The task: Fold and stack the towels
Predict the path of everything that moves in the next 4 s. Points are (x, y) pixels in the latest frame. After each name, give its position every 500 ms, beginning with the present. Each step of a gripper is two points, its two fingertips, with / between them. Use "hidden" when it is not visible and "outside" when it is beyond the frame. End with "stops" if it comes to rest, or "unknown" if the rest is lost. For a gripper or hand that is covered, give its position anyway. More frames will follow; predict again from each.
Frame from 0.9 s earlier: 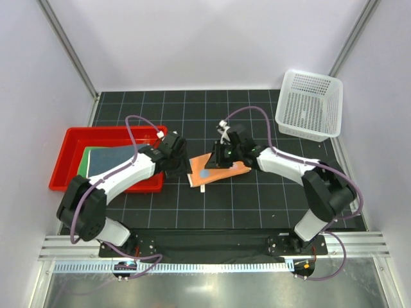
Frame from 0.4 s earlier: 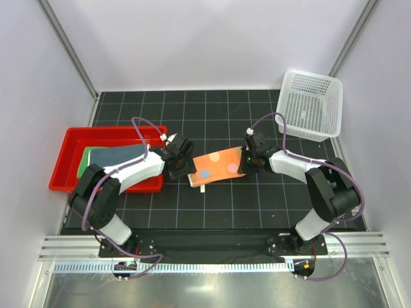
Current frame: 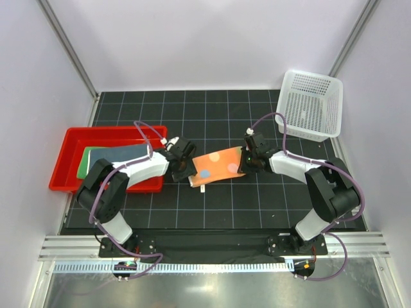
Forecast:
orange polka-dot towel: (218, 167) (218, 167) (216, 166) (199, 170) (173, 166) (147, 162) (127, 158) stops
robot's left gripper: (184, 179)/(193, 175) (193, 176)/(195, 175) (191, 172)/(191, 172) (173, 164)/(173, 164) (132, 153)/(132, 153) (102, 149)/(102, 149) (90, 155)/(103, 154) (138, 121)/(160, 118) (177, 143)/(194, 145)
robot's right gripper: (238, 172)/(240, 172) (238, 171)/(240, 172) (231, 164)/(248, 167) (229, 159)/(248, 161) (228, 158)/(247, 160) (230, 156)/(249, 158) (232, 156)/(251, 158) (245, 144)/(266, 147) (262, 145)/(284, 148)

